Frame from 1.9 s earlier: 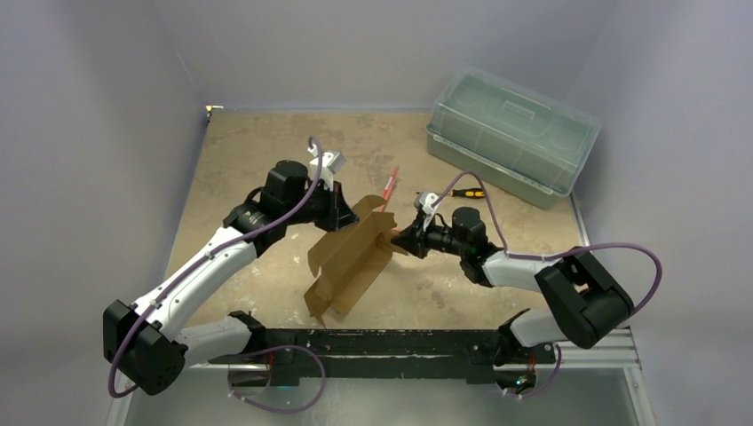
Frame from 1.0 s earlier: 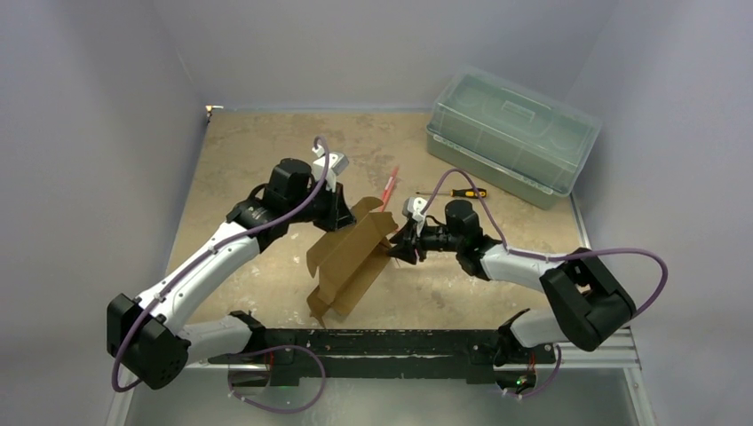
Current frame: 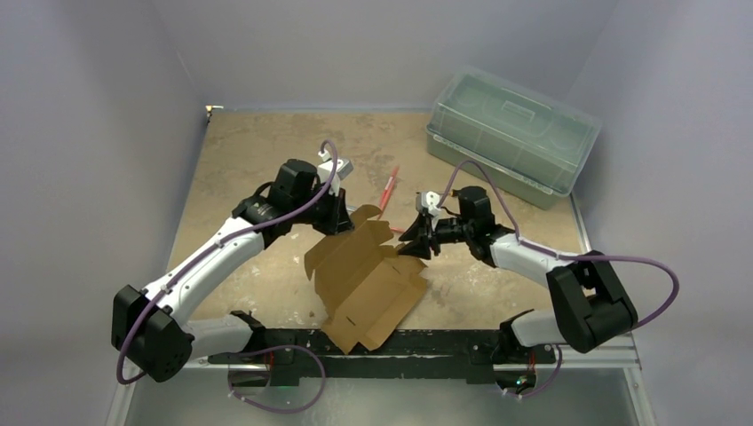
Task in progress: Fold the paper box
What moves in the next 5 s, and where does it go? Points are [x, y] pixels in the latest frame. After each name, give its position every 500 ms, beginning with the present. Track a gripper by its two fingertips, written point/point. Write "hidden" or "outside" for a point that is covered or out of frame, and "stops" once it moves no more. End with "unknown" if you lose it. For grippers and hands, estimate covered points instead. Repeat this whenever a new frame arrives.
brown cardboard box: [365, 279] [365, 270] [366, 264] [366, 248] [367, 231] [367, 218] [358, 213] [351, 214] [348, 219] [347, 225] [346, 231]
robot's left gripper: [353, 226]/[354, 226] [355, 219]/[355, 219] [356, 212]/[357, 212] [359, 194]/[360, 194] [360, 174]/[361, 174] [364, 164]/[365, 165] [358, 161]/[359, 162] [358, 173]/[358, 174] [356, 181]/[356, 182] [359, 194]/[360, 195] [360, 203]/[360, 203]
robot's right gripper: [398, 251]/[398, 239] [402, 235]/[407, 218] [408, 232]/[410, 228] [411, 217]/[412, 216] [413, 204]/[413, 204] [415, 200]/[415, 200] [411, 200]/[411, 200] [408, 202]/[408, 202] [405, 203]/[405, 203] [404, 210]/[405, 209] [404, 215]/[404, 215]

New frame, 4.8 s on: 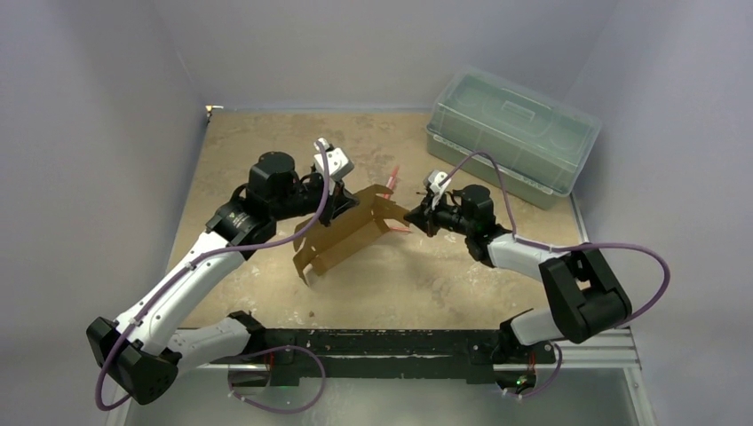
brown cardboard box: [346, 229] [345, 234] [343, 239] [343, 243] [346, 247] [348, 250] [350, 251] [348, 246] [346, 242] [347, 251] [347, 264]
robot's left gripper: [359, 200]/[360, 201] [361, 208]/[362, 209] [361, 208]/[361, 209] [359, 208]/[360, 209] [358, 209]/[358, 210] [357, 209]/[358, 210] [357, 209]/[358, 209] [355, 204]/[356, 205] [351, 193]/[352, 193] [352, 211]/[353, 212] [356, 218]/[357, 219]
robot's right gripper: [404, 215]/[405, 215] [401, 223]/[401, 223] [398, 232]/[399, 231] [395, 243]/[397, 236] [399, 231]/[400, 220] [409, 210]/[411, 209] [397, 226]/[399, 224] [394, 225]/[396, 222] [393, 225]/[395, 222] [394, 233]/[396, 228] [393, 246]/[395, 239]

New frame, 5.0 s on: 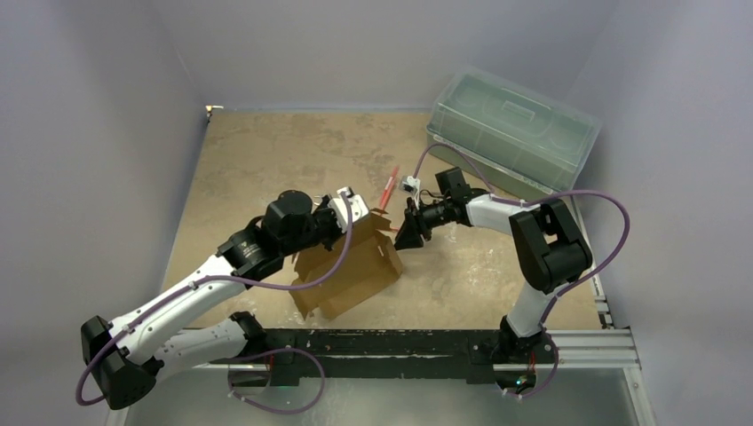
brown cardboard box: [347, 265] [346, 266] [349, 262] [354, 256] [360, 240] [369, 213] [372, 208] [366, 225] [362, 230] [358, 227] [355, 234]
robot's left gripper: [356, 218]/[356, 219] [354, 219]/[355, 220] [356, 216]/[356, 217] [364, 208]/[365, 209] [369, 200]/[370, 201] [390, 186]/[390, 187] [396, 178]/[397, 179] [392, 203]/[392, 205] [395, 205]/[396, 206] [378, 199]/[379, 200] [369, 207]/[369, 208]
robot's right gripper: [393, 247]/[395, 239] [395, 254]/[396, 243] [400, 245]/[400, 226] [404, 225]/[416, 206] [406, 217]/[407, 217] [415, 193]/[415, 193] [417, 189]/[418, 188] [420, 215]/[421, 215] [418, 208]/[418, 208] [411, 212]/[412, 212] [409, 212]/[409, 212]

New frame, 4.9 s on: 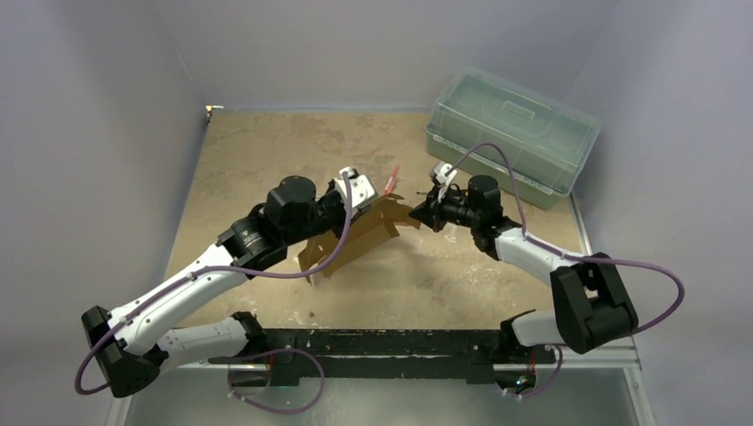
brown cardboard box: [354, 233] [359, 243] [362, 242] [361, 232] [356, 233] [352, 233] [352, 235] [350, 241] [348, 247] stops
robot's left gripper: [371, 206]/[371, 207] [361, 204]/[362, 205] [373, 192]/[374, 193] [373, 180]/[374, 181] [365, 181]/[366, 182] [369, 181]/[370, 182] [376, 196]/[377, 197] [377, 204]/[378, 205] [376, 218]/[376, 219] [372, 220]/[373, 221] [366, 219]/[367, 220]
robot's right gripper: [409, 213]/[409, 212] [406, 216]/[406, 216] [408, 212]/[408, 212] [410, 202]/[410, 202] [411, 208]/[412, 207] [408, 215]/[409, 214] [410, 214]/[410, 214] [409, 216]/[409, 216] [407, 226]/[408, 226] [405, 229]/[405, 229] [398, 236]/[399, 235]

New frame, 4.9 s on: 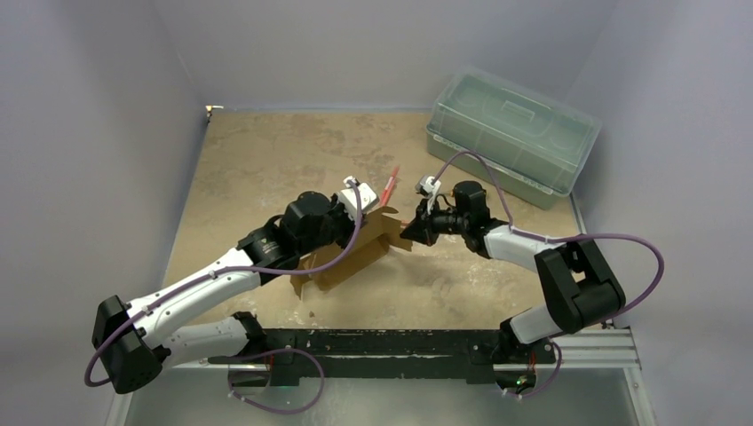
robot's right gripper: [400, 234]/[400, 233] [396, 240]/[397, 238] [395, 248]/[397, 243] [393, 248]/[395, 240] [403, 236]/[405, 229] [400, 213]/[404, 207] [390, 228]/[395, 216] [389, 236]/[392, 221] [387, 240]/[390, 223] stops

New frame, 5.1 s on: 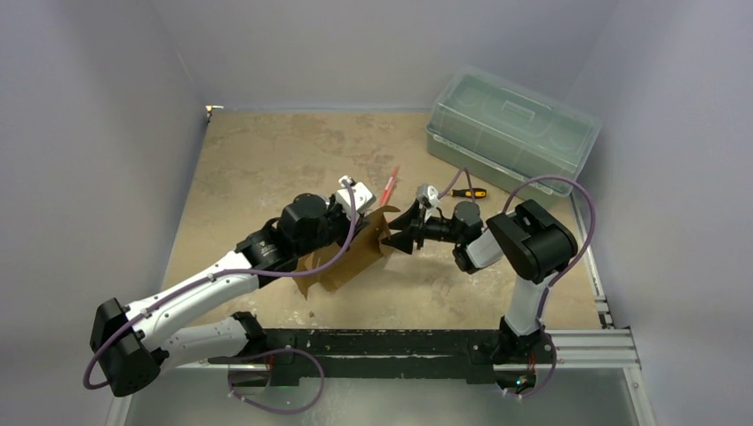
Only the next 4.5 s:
brown cardboard box: [344, 251] [342, 251] [342, 251] [343, 251] [347, 251] [353, 250] [361, 248] [371, 258] stops
robot's left gripper: [369, 220]/[370, 221] [370, 221]/[371, 222] [373, 224]/[373, 225] [374, 225]/[374, 226] [373, 223]/[374, 224] [363, 212]/[364, 212] [349, 210]/[354, 211] [344, 221]/[355, 225] [349, 229]/[350, 229] [351, 229]/[352, 230]
robot's right gripper: [381, 239]/[385, 225] [380, 235]/[385, 223] [380, 233]/[384, 223] [381, 228]/[384, 222] [381, 227]/[383, 224] [383, 223]/[384, 222] [385, 213]/[385, 213] [397, 231]/[398, 229] [397, 242]/[400, 236] [398, 236]/[398, 236]

